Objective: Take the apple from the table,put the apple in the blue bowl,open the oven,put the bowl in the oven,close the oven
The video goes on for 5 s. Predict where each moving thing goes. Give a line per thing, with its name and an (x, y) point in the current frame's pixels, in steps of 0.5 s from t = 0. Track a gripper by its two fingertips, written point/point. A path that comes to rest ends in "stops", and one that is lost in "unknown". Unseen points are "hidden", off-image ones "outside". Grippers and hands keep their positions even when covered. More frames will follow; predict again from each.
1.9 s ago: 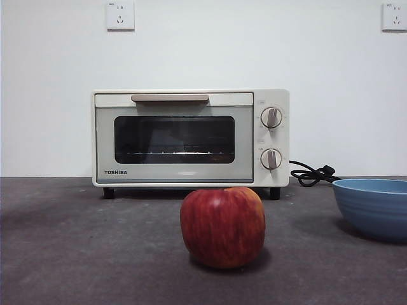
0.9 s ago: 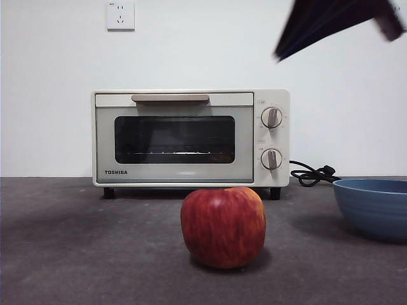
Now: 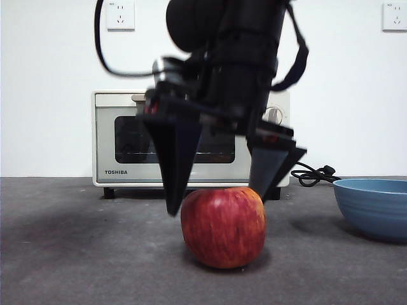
red apple: (223, 227) (234, 184) (311, 109) (366, 115) (386, 171) (388, 201) stops
left gripper: outside outside (25, 5)/(31, 1) (32, 10)/(37, 5) (43, 17)/(48, 12) (44, 17)/(49, 13) (136, 42)/(140, 38) (160, 72)/(163, 68) (160, 91)/(163, 88) (161, 98)/(164, 95) (158, 113)/(161, 110)
right gripper: (172, 215)/(258, 205) (192, 195)/(270, 181) (276, 121)/(343, 102) (333, 128)/(392, 109) (355, 180)/(406, 165) (348, 189)/(406, 181) (348, 167)/(406, 159) outside outside outside outside

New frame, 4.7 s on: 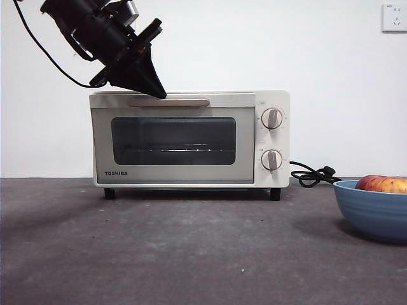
red apple: (388, 204) (388, 204) (388, 204) (388, 204) (388, 204) (388, 204) (388, 204) (388, 204) (388, 204) (387, 204) (349, 172)
blue bowl: (387, 210) (387, 210) (387, 210) (387, 210) (387, 210) (387, 210) (387, 210) (387, 210) (387, 210) (387, 210) (351, 179)
oven door with glass window: (174, 139) (169, 146) (168, 151) (164, 166) (163, 174) (161, 189) stops
left gripper: (162, 99)/(165, 96) (155, 121)/(158, 118) (152, 132)/(156, 129) (153, 169)/(157, 165) (149, 180)/(154, 176) (134, 186)/(138, 182) (125, 172)/(130, 169) outside outside outside outside

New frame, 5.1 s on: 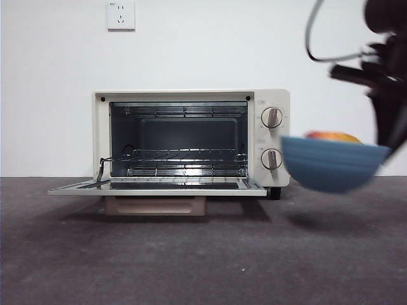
red apple: (333, 158) (228, 112) (202, 126) (204, 134) (201, 136) (197, 137) stops
blue bowl: (335, 165) (225, 116) (199, 129) (201, 137) (199, 140) stops
left gripper: outside outside outside outside outside outside outside outside outside (32, 72)/(39, 68) (49, 161)/(54, 154)
right gripper: (380, 157)/(385, 160) (262, 115)/(265, 117) (228, 130)/(231, 133) (224, 137)/(230, 141) (217, 132)/(231, 140) (213, 126)/(229, 134) (212, 104)/(229, 112) (221, 61)/(238, 67) (233, 0)/(245, 3) outside outside

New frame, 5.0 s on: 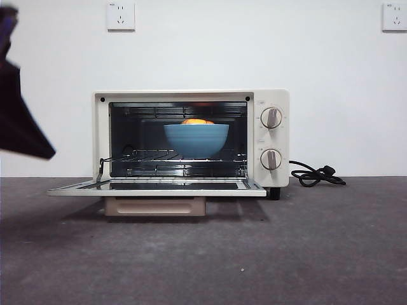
blue bowl: (196, 140) (196, 140) (196, 140) (196, 140) (196, 140) (196, 140) (197, 138) (198, 135) stops
oven door with glass window: (160, 189) (160, 189) (160, 189) (160, 189) (160, 188) (160, 188) (161, 183) (163, 173) (167, 154) (172, 140) (174, 138)
left gripper: (49, 159)/(55, 152) (38, 203)/(44, 197) (45, 209)/(48, 204) (45, 218)/(48, 214) (50, 212)/(53, 210) (53, 207)/(56, 205) (58, 200)/(60, 198) (66, 186)/(68, 184) (78, 154)/(80, 152) (91, 116)/(92, 114) (100, 89)/(101, 87)

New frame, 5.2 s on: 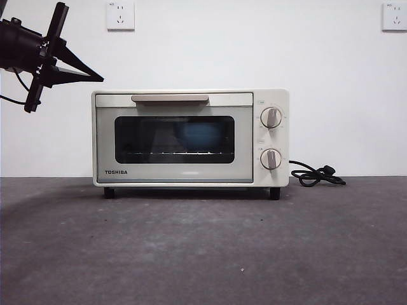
left gripper: (102, 81)/(104, 79) (90, 39)/(91, 37) (67, 6)/(69, 4) outside outside outside outside outside outside outside outside

